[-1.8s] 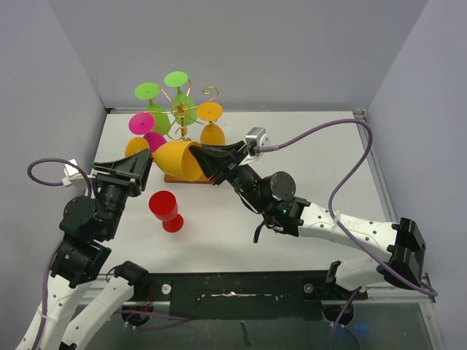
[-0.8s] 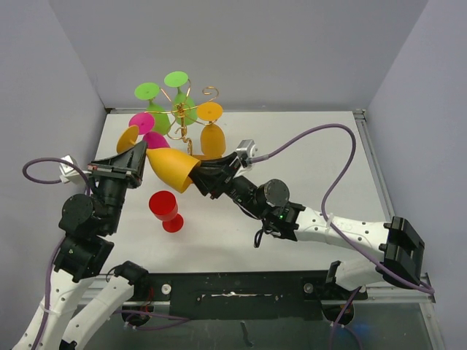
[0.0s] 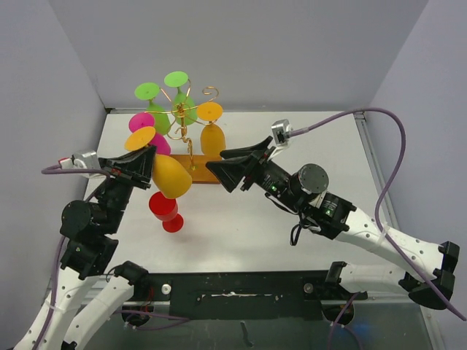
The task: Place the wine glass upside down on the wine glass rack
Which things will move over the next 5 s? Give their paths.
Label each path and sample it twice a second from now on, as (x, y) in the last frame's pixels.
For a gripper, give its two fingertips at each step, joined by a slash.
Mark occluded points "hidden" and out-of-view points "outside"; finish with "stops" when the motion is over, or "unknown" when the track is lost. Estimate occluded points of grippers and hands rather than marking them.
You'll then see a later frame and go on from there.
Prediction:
orange wine glass: (163, 165) (169, 167) (176, 169) (179, 169) (185, 167) (195, 166) (198, 168) (200, 168) (201, 172) (199, 162) (192, 152)
robot's left gripper: (153, 143)/(155, 144) (175, 155)/(176, 156) (181, 156)/(183, 158) (184, 159)/(186, 161) (178, 166)/(188, 176) (176, 171)/(182, 174) (188, 164)/(190, 163) (188, 164)/(189, 163) (191, 159)/(191, 158) (187, 149)/(187, 148) (181, 135)/(181, 134)
robot's right gripper: (207, 162)/(220, 151) (187, 150)/(199, 147) (183, 154)/(191, 154) (180, 156)/(182, 156) (184, 160)/(185, 160) (197, 160)/(198, 160) (199, 161)/(200, 162) (199, 163)/(201, 163) (206, 164)/(216, 164) (231, 158)/(240, 157) (232, 158)/(242, 158)

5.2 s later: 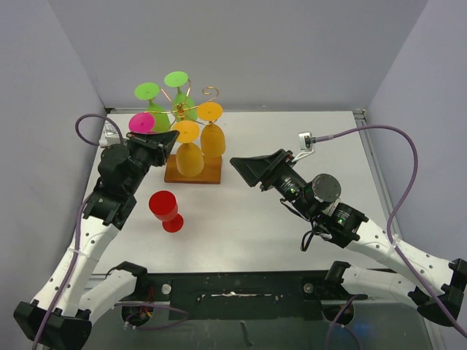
orange wine glass: (189, 149) (188, 149) (191, 145) (189, 141) (184, 139) (177, 138) (173, 146) (175, 149) (178, 152) (184, 152) (184, 152)
robot's left gripper: (176, 132)/(176, 131) (175, 124)/(175, 123) (176, 117)/(176, 116) (178, 115)/(178, 114) (173, 114)/(173, 113) (162, 114)/(162, 112) (161, 124)/(161, 123) (167, 130)/(167, 129) (167, 133)/(169, 128) (168, 144)/(173, 135) (152, 151)/(162, 146)
robot's right gripper: (232, 158)/(242, 158) (232, 159)/(242, 158) (232, 159)/(242, 159) (232, 159)/(242, 159) (232, 159)/(242, 159) (232, 158)/(242, 159) (231, 159)/(241, 159) (228, 160)/(239, 160) (228, 160)/(239, 160) (228, 160)/(239, 160) (222, 172)/(238, 171)

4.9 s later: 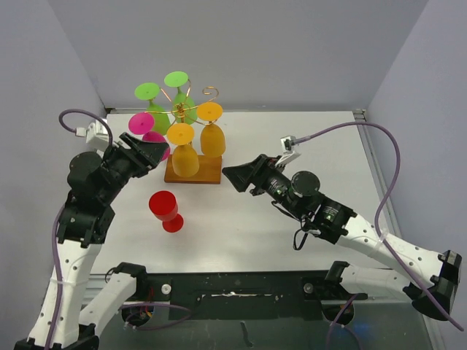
red wine glass: (166, 211) (166, 211) (166, 211) (168, 212) (171, 214) (187, 210) (193, 194) (180, 188) (170, 189) (161, 190) (157, 193)
robot's left gripper: (156, 148)/(166, 143) (114, 161)/(128, 157) (93, 167)/(108, 162) (98, 166)/(113, 161) (101, 166)/(116, 160) (130, 161)/(144, 158) (164, 185)/(170, 177) (165, 192)/(163, 179) (157, 187)/(152, 176) (148, 180)/(146, 176) (142, 175)/(141, 173)
robot's right gripper: (224, 169)/(239, 168) (186, 195)/(207, 189) (172, 199)/(188, 192) (175, 199)/(184, 196) (181, 200)/(184, 199) (201, 195)/(203, 194) (208, 182)/(211, 180) (194, 175)/(196, 174) (186, 177)/(188, 176) (185, 183)/(187, 181) (181, 193)/(185, 188)

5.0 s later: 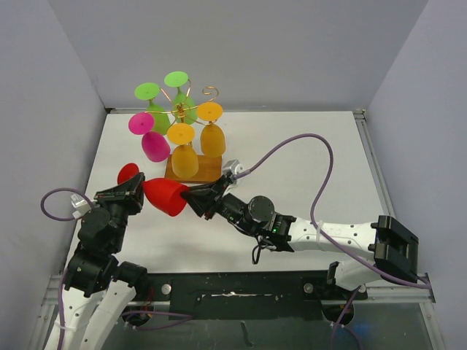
red wine glass: (157, 193) (148, 194) (144, 195) (156, 198) (166, 202) (167, 199) (168, 196) (198, 188) (244, 172) (263, 123) (242, 91)
robot's left gripper: (142, 175)/(141, 173) (129, 173)/(129, 171) (126, 165)/(128, 165) (164, 178)/(167, 180) (176, 186)/(178, 189) (175, 184)/(177, 187) (177, 184)/(179, 187) (157, 179)/(173, 194) (141, 175)/(159, 178) (140, 188)/(157, 186) (137, 190)/(154, 187)
robot's right gripper: (181, 192)/(185, 188) (188, 205)/(202, 192) (197, 194)/(214, 182) (200, 176)/(214, 167) (190, 178)/(198, 170) (178, 187)/(182, 184) (176, 186)/(177, 185) (202, 186)/(203, 187) (255, 160)/(256, 161) (263, 102)/(265, 104) (245, 74)/(247, 75)

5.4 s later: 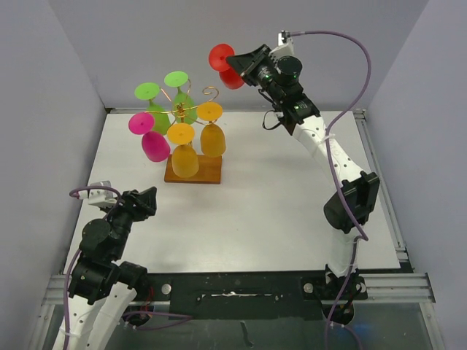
red wine glass: (227, 67) (205, 78) (201, 82) (198, 91) (198, 97) (201, 98) (205, 98) (212, 103) (217, 100) (221, 101) (220, 105)
robot's right gripper: (227, 59)/(228, 61) (203, 73)/(205, 73) (201, 74)/(202, 75) (197, 87)/(198, 88) (198, 91)/(200, 92) (202, 90)/(204, 91) (205, 88)/(206, 89) (210, 91)/(212, 92) (218, 86)/(219, 87) stops

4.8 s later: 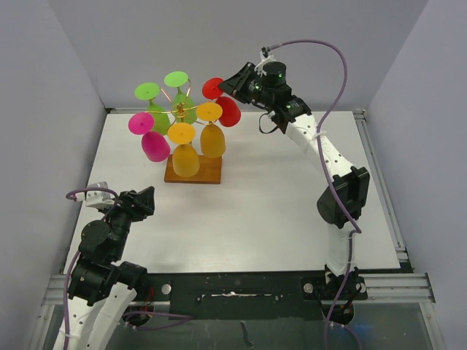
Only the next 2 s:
red wine glass: (223, 104) (217, 107) (213, 108) stops
robot's right gripper: (219, 85)/(222, 87) (218, 84)/(222, 87) (215, 83)/(221, 86) (218, 77)/(230, 84) (263, 115)/(282, 122)

